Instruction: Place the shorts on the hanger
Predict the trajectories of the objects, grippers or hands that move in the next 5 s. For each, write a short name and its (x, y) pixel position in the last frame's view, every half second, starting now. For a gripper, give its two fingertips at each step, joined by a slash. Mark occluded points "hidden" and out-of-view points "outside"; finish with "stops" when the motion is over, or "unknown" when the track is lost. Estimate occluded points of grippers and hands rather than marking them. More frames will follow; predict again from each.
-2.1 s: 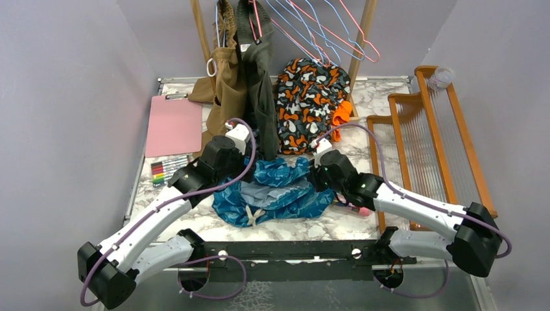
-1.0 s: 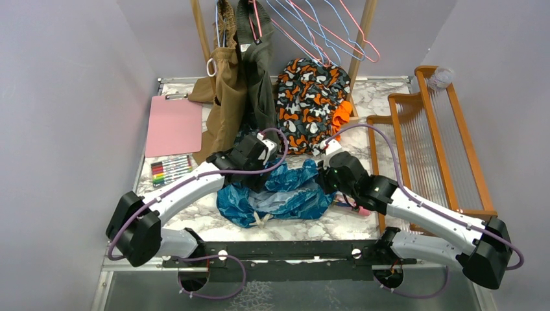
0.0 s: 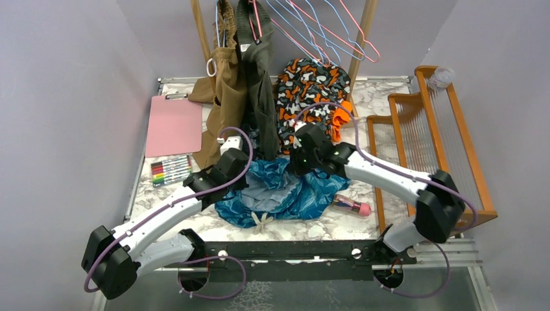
blue patterned shorts: (280, 192) (281, 192) (277, 192) (274, 192) (274, 192) (275, 185) (274, 141) (260, 143) (260, 161) (267, 192) (267, 194)
robot's left gripper: (244, 178)/(244, 178) (239, 180)/(239, 180) (239, 181)/(239, 181) (240, 179)/(240, 179) (240, 180)/(240, 180) (240, 181)/(240, 180) (209, 107)/(209, 107) (199, 95)/(199, 95) (215, 110)/(215, 110) (231, 166)/(231, 166) (230, 173)/(231, 173)
robot's right gripper: (290, 170)/(290, 170) (280, 173)/(291, 170) (299, 187)/(311, 183) (304, 195)/(314, 192) (299, 181)/(306, 180) (294, 171)/(294, 171) (331, 94)/(331, 94) (329, 95)/(329, 95) (321, 121)/(321, 121) (315, 165)/(315, 165) (303, 169)/(303, 169)

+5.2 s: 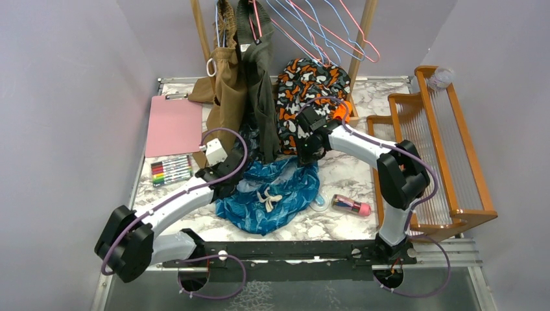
robot's left gripper: (229, 176)/(229, 176) (226, 177)/(226, 177) (227, 178)/(227, 178) (227, 180)/(227, 180) (228, 182)/(230, 180) (218, 182)/(239, 173) (218, 172)/(234, 169) (226, 174)/(238, 173) (234, 174)/(234, 174) stops
robot's right gripper: (298, 167)/(301, 167) (295, 160)/(305, 158) (300, 165)/(311, 164) (295, 164)/(306, 168) (296, 170)/(302, 171) (303, 172)/(303, 172) (309, 174)/(309, 174) (313, 178)/(313, 178) (309, 176)/(317, 176) (304, 170)/(313, 169) (312, 172)/(312, 172)

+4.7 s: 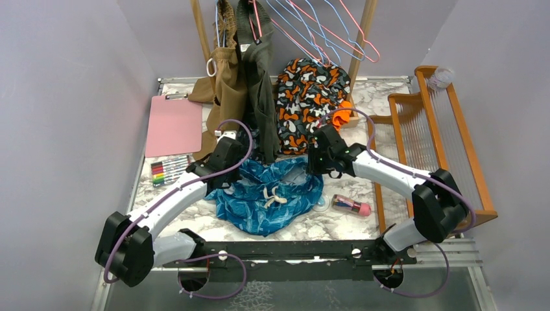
blue patterned shorts: (266, 194) (267, 192) (268, 157) (269, 138) (279, 147) (279, 161) (277, 175) (275, 187) (276, 192) stops
robot's left gripper: (234, 173)/(234, 173) (235, 166)/(235, 166) (214, 107)/(214, 107) (217, 83)/(217, 83) (178, 90)/(178, 90) (196, 88)/(197, 88) (228, 109)/(228, 109) (233, 146)/(233, 146) (238, 175)/(238, 175) (241, 177)/(241, 177) (235, 170)/(235, 170)
robot's right gripper: (308, 171)/(313, 170) (313, 165)/(313, 165) (331, 105)/(331, 105) (327, 108)/(327, 108) (392, 121)/(392, 121) (371, 118)/(371, 118) (340, 121)/(340, 121) (321, 157)/(321, 157) (317, 180)/(317, 180) (317, 184)/(317, 184) (323, 180)/(323, 180)

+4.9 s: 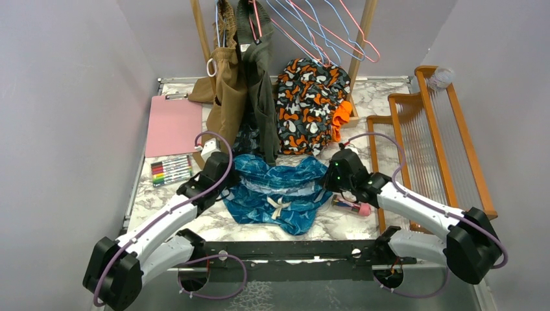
robot's left gripper: (237, 172)/(237, 172) (234, 175)/(234, 175) (233, 180)/(239, 177) (228, 181)/(244, 175) (224, 178)/(246, 169) (210, 158)/(235, 152) (204, 154)/(231, 153) (205, 153)/(232, 153) (208, 153)/(234, 154) stops
robot's right gripper: (321, 182)/(321, 182) (324, 184)/(324, 184) (320, 186)/(326, 187) (319, 185)/(329, 187) (315, 184)/(328, 186) (317, 158)/(329, 154) (311, 79)/(326, 75) (342, 46)/(356, 47) (323, 60)/(335, 59) (317, 60)/(328, 58) (313, 63)/(324, 62)

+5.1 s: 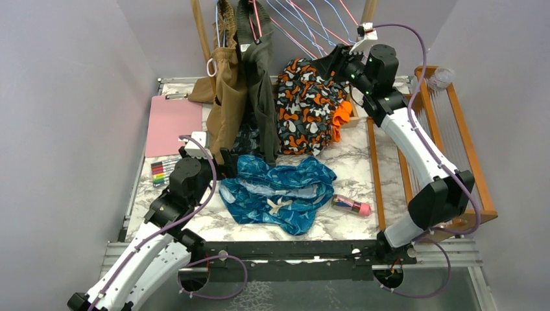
light blue wire hanger: (289, 23) (286, 27) (284, 31) (284, 32) (286, 26) (289, 32) (296, 31) (313, 55) (332, 79) (331, 99) (310, 130)
robot's left gripper: (209, 153)/(236, 155) (210, 154)/(236, 155) (210, 154)/(237, 155) (210, 154)/(237, 155) (211, 154)/(237, 155) (211, 154)/(237, 155) (210, 154)/(237, 155) (200, 152)/(227, 152) (190, 152)/(218, 149) (171, 108)/(204, 111) (225, 110)/(246, 148)
robot's right gripper: (312, 63)/(323, 62) (306, 64)/(311, 64) (302, 63)/(302, 63) (300, 62)/(300, 62) (308, 55)/(308, 55) (310, 64)/(310, 64) (322, 65)/(322, 65) (344, 94)/(344, 94) (373, 126)/(373, 126) (388, 151)/(388, 151) (364, 187)/(364, 187)

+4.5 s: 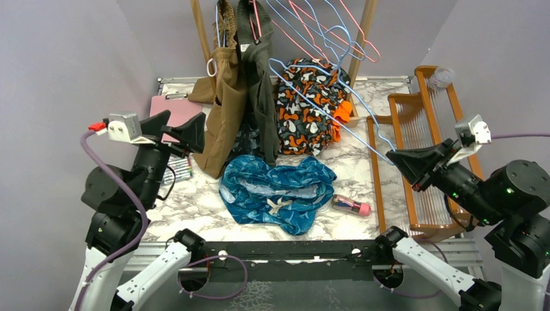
light blue wire hanger: (331, 100) (309, 130) (288, 161) (274, 180) (271, 179) (271, 179) (268, 184) (268, 190) (271, 193) stops
robot's left gripper: (171, 109)/(204, 112) (224, 110)/(245, 147) (241, 134)/(253, 176) (251, 153)/(259, 186) (255, 171)/(255, 172) (259, 171)/(259, 171) (261, 177)/(262, 178) (260, 185)/(260, 185) (266, 186)/(266, 187) stops
robot's right gripper: (388, 150)/(388, 150) (365, 187)/(365, 187) (348, 192)/(348, 192) (344, 192)/(344, 192) (342, 189)/(342, 189) (339, 194)/(340, 171) (308, 160)/(311, 142) (305, 191)/(305, 174) (286, 195)/(281, 178) (271, 184)/(270, 176) (268, 186)/(268, 180)

